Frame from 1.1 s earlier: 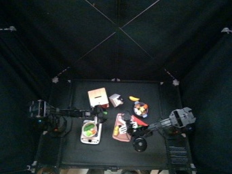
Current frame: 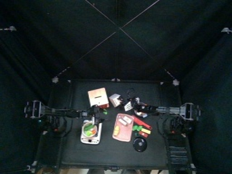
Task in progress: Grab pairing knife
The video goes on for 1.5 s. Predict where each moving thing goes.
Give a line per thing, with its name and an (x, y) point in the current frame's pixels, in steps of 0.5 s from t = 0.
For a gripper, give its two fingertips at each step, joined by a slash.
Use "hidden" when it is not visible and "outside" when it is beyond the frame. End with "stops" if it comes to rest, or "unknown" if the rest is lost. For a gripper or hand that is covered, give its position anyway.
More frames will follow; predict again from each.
right gripper: (119, 104)/(122, 97) (121, 102)/(122, 99) (122, 101)/(123, 100) (125, 103)/(126, 101)

